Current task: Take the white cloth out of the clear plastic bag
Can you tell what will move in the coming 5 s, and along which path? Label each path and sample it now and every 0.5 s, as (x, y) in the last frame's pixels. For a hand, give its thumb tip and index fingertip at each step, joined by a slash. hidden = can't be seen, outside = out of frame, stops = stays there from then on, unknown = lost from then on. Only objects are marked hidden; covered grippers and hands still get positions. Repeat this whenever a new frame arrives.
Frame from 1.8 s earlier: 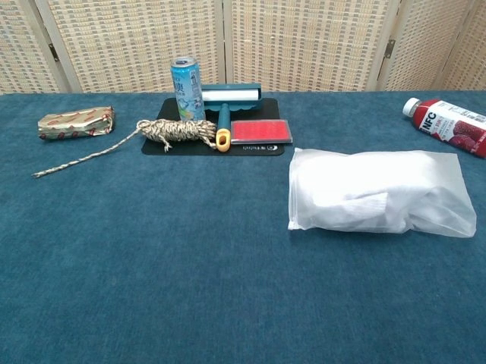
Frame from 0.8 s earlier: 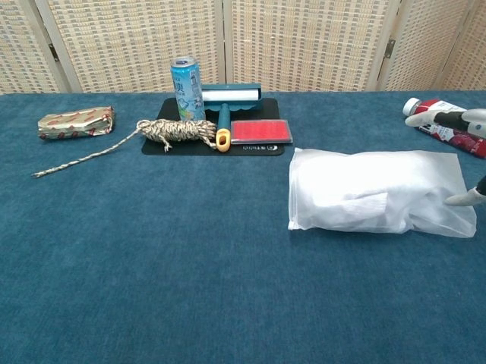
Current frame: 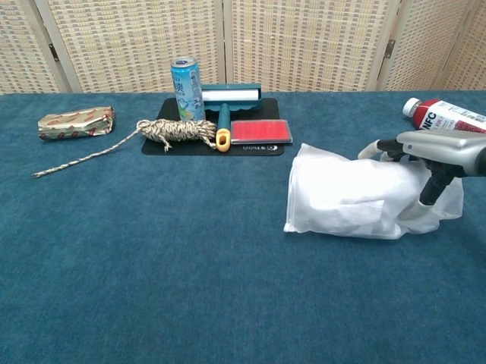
clear plastic bag: (372, 194) (368, 178) (353, 147) (329, 121) (314, 102) (297, 91) (286, 85) (274, 79) (255, 76) (241, 70) (230, 65)
white cloth: (359, 193) (353, 177) (341, 147) (322, 123) (309, 103) (293, 91) (281, 83) (269, 77) (250, 74) (236, 68) (225, 62)
left robot hand: outside outside outside (12, 71)/(4, 30) (46, 97)/(61, 46) (75, 102)/(101, 30) (90, 97)/(118, 18) (104, 92)/(133, 9) (122, 85)/(152, 1) (133, 83)/(161, 0) (142, 85)/(166, 0)
right robot hand: (399, 217)/(359, 157) (392, 195)/(368, 142) (388, 168)/(359, 106) (379, 149)/(346, 77) (371, 135)/(336, 56) (356, 127)/(321, 44) (344, 120)/(311, 37) (331, 114)/(301, 32) (313, 110)/(282, 29) (300, 105)/(270, 23) (290, 101)/(260, 17)

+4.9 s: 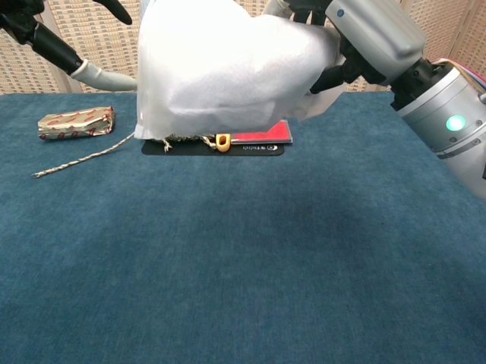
clear plastic bag: (232, 66) (225, 63) (220, 65) (222, 67) (225, 70) (230, 70) (233, 88) (216, 137) (199, 175) (197, 183) (196, 183)
white cloth: (226, 63) (219, 59) (214, 60) (216, 62) (219, 65) (217, 65) (209, 79) (188, 126) (170, 166) (164, 176) (162, 175)
left robot hand: (142, 85)/(166, 0) (143, 87)/(166, 0) (152, 86)/(167, 0) (155, 82)/(168, 0) (157, 73)/(167, 0) (156, 63)/(161, 0) (143, 68)/(146, 0) (134, 106)/(141, 28) (128, 146)/(140, 66) (118, 160)/(135, 84) (116, 159)/(133, 83)
right robot hand: (291, 102)/(261, 18) (285, 99)/(254, 14) (280, 100)/(249, 16) (281, 104)/(251, 20) (284, 107)/(256, 23) (287, 107)/(262, 22) (293, 116)/(263, 16) (303, 136)/(266, 28) (318, 146)/(285, 57) (332, 146)/(300, 84) (315, 153)/(283, 110)

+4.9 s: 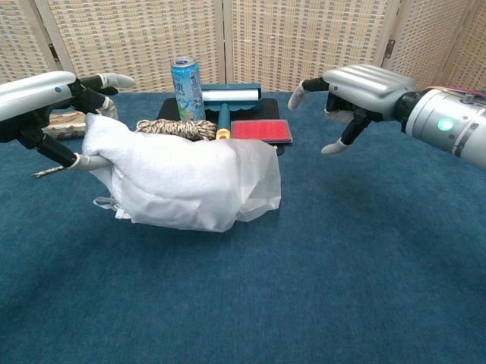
clear plastic bag: (197, 183) (194, 183) (191, 183) (186, 181) (183, 177) (227, 170) (289, 166) (349, 168) (355, 184) stops
white cloth: (163, 175) (159, 175) (158, 176) (152, 175) (147, 172) (131, 168) (116, 181) (106, 191) (111, 193) (109, 205) (109, 205)
left robot hand: (117, 159)/(134, 83) (112, 160)/(128, 83) (110, 160)/(125, 83) (105, 161)/(120, 85) (96, 158)/(111, 82) (71, 162)/(85, 87) (49, 167)/(63, 92) (36, 166)/(51, 93) (22, 171)/(42, 95) (0, 168)/(12, 89) outside
right robot hand: (322, 151)/(290, 107) (289, 162)/(256, 121) (273, 172)/(244, 133) (261, 166)/(245, 141) (256, 155)/(248, 143) (301, 138)/(290, 123) (363, 126)/(350, 110) (424, 127)/(409, 111) (456, 162)/(412, 84) (484, 125)/(469, 47) outside

